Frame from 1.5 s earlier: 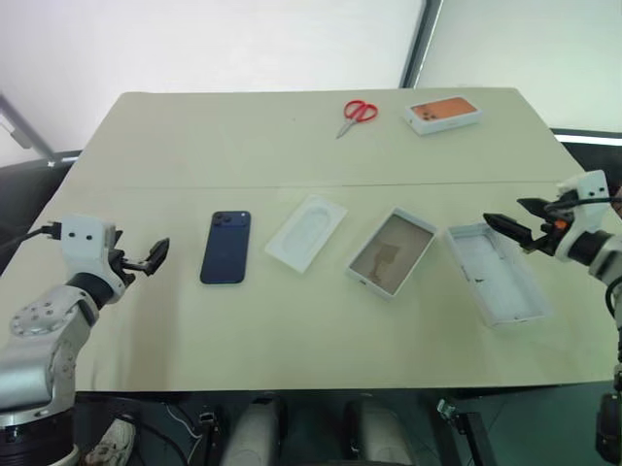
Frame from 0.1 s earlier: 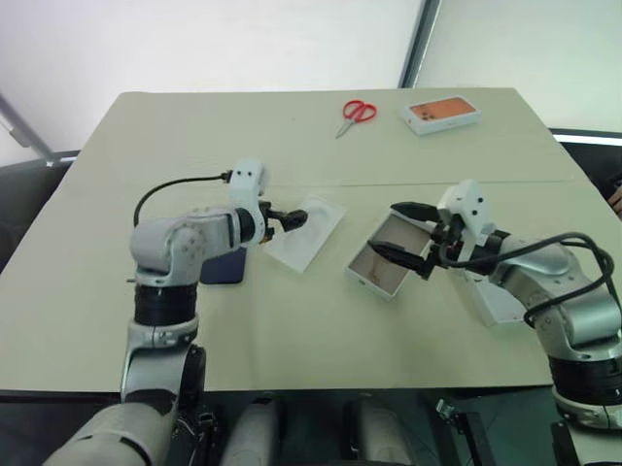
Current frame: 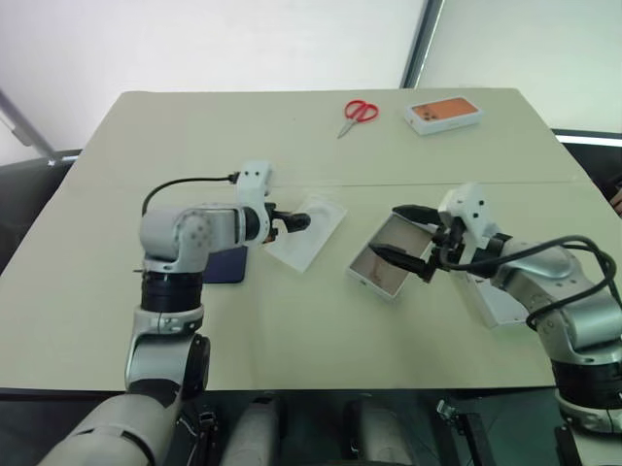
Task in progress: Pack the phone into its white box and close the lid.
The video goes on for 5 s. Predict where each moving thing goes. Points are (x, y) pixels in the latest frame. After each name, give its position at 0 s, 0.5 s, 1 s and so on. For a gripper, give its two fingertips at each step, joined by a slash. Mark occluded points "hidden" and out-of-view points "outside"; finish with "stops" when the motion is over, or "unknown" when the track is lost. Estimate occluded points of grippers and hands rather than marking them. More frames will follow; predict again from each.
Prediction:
white insert tray: (306, 233) (336, 224) (365, 214) (396, 233) (398, 242) (399, 251) (399, 256) (396, 254) stops
left gripper: (310, 219)/(299, 226) (329, 214)/(321, 220) (349, 208)/(343, 214) (375, 222)/(371, 226) (380, 228)/(377, 232) (386, 234)/(382, 237) (385, 230)/(369, 231) (344, 213)/(312, 197) (326, 265)/(302, 231) (321, 268)/(298, 234) (324, 260)/(304, 235)
right gripper: (368, 246)/(392, 209) (395, 253)/(419, 216) (421, 260)/(447, 223) (442, 269)/(466, 231) (438, 268)/(464, 230) (435, 267)/(462, 230) (434, 264)/(458, 230) (426, 252)/(439, 236) (395, 243)/(399, 238) (398, 234)/(402, 229) (431, 239)/(434, 234)

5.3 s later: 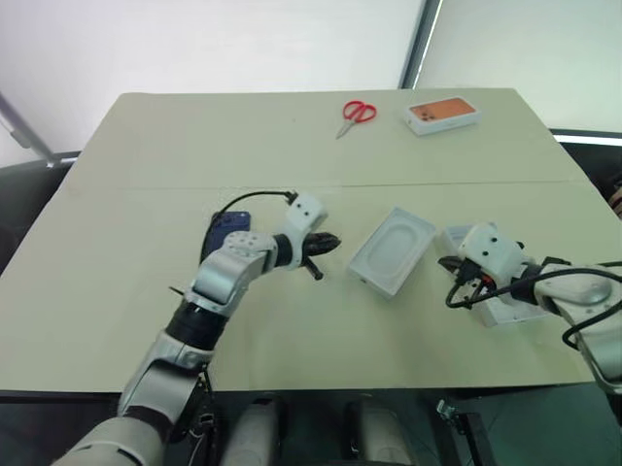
white insert tray: (394, 251) (394, 251) (394, 251) (383, 251) (375, 250) stops
white box base: (394, 253) (394, 253) (394, 253) (383, 253) (375, 253) stops
dark blue phone: (226, 248) (226, 248) (226, 248) (226, 248) (226, 248) (226, 248) (232, 248) (251, 247) (262, 247) (262, 247) (259, 243)
left gripper: (341, 242)/(334, 236) (296, 237)/(292, 232) (253, 257)/(247, 253) (254, 253)/(248, 249) (247, 242)/(237, 237) (221, 225)/(202, 226) (226, 237)/(213, 246) (252, 243)/(236, 251) (264, 244)/(247, 252) (264, 244)/(247, 252) (273, 247)/(259, 256)
right gripper: (438, 262)/(442, 258) (386, 263)/(397, 244) (355, 299)/(368, 272) (364, 300)/(371, 277) (363, 291)/(367, 265) (310, 260)/(319, 229) (270, 258)/(273, 254) (266, 266)/(269, 261) (276, 257)/(279, 253) (281, 257)/(284, 252) (277, 261)/(279, 257)

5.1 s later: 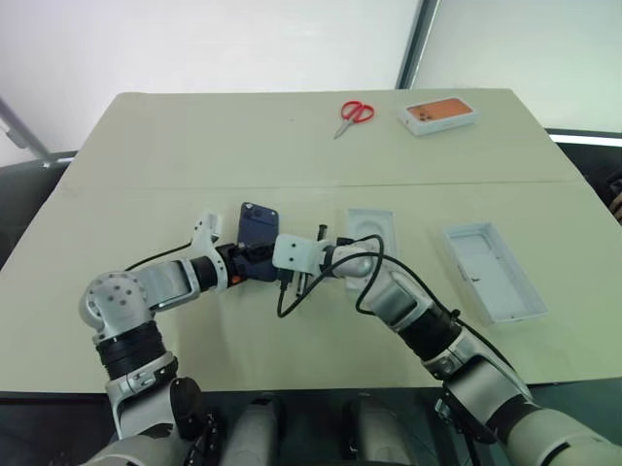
dark blue phone: (258, 242) (257, 245) (261, 242) (269, 235) (339, 213) (356, 226) (372, 239) (387, 250) stops
left gripper: (276, 249)/(262, 257) (266, 246)/(248, 254) (250, 249)/(246, 253) (255, 243)/(252, 247) (326, 220)/(322, 224) (346, 228)/(341, 232) (367, 236)/(361, 240) (390, 239)/(367, 255) (357, 250)/(343, 256) (324, 261)/(319, 257) (352, 272)/(347, 268)
right gripper: (276, 262)/(278, 257) (276, 263)/(279, 258) (299, 260)/(302, 255) (333, 243)/(337, 239) (419, 254)/(423, 250) (423, 255)/(427, 251) (428, 255)/(432, 251) (431, 254)/(434, 250) (430, 253)/(434, 249) (430, 251)/(433, 248) (416, 269)/(419, 265)

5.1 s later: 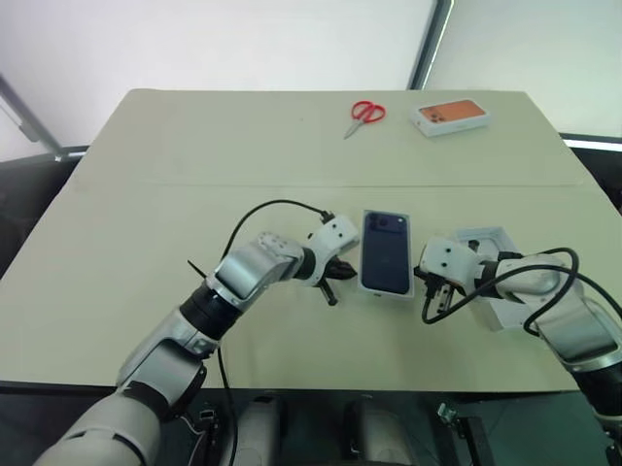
white box base: (386, 255) (400, 267) (403, 281) stops
dark blue phone: (386, 252) (400, 265) (404, 280) (398, 280) (398, 280) (398, 280) (398, 280) (398, 280) (398, 280) hidden hidden
white lid with blue phone picture: (504, 278) (504, 278) (504, 278) (504, 278) (504, 278) (507, 279) (472, 245) (346, 239) (348, 266) (386, 275) (394, 277)
left gripper: (358, 274)/(352, 269) (375, 292)/(370, 287) (382, 310)/(376, 304) (371, 299)/(366, 294) (345, 285)/(341, 282) (344, 293)/(340, 289) (331, 277)/(328, 273) (283, 248)/(279, 245) (330, 267)/(327, 263) (383, 263)/(378, 260) (358, 255)/(353, 252)
right gripper: (413, 272)/(416, 268) (432, 285)/(435, 282) (437, 297)/(440, 293) (431, 300)/(434, 296) (454, 291)/(473, 257) (457, 288)/(479, 276) (455, 252)/(465, 249) (338, 239)/(345, 238) (341, 250)/(347, 249) (408, 236)/(435, 216) (428, 244)/(447, 226)

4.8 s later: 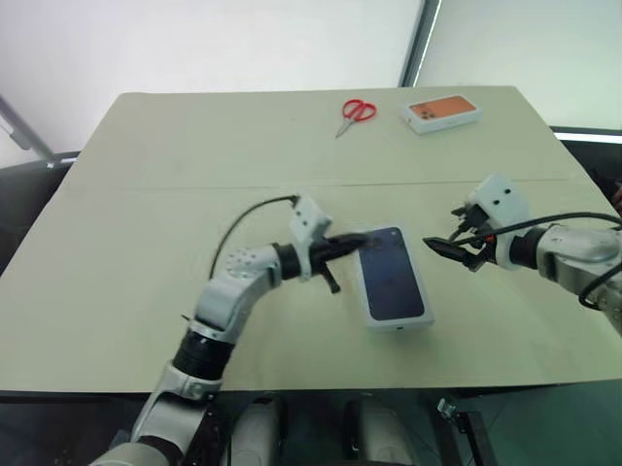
white lid with blue phone picture: (394, 277) (396, 277) (396, 277) (397, 278) (398, 278) (400, 278) (402, 279) (409, 276) (410, 277) (410, 279) (414, 281)
left gripper: (370, 238)/(365, 235) (339, 281)/(335, 277) (360, 278)/(355, 274) (376, 274)/(372, 270) (343, 278)/(339, 274) (367, 284)/(363, 281) (368, 281)/(364, 277) (375, 274)/(370, 270) (376, 256)/(371, 253) (376, 239)/(372, 236) (384, 233)/(380, 230)
right gripper: (423, 240)/(451, 212) (436, 251)/(440, 248) (429, 262)/(432, 258) (425, 275)/(429, 271) (427, 272)/(431, 268) (430, 267)/(433, 263) (430, 268)/(433, 264) (435, 268)/(439, 264) (442, 269)/(447, 265) (449, 270)/(454, 266) (442, 283)/(447, 280)

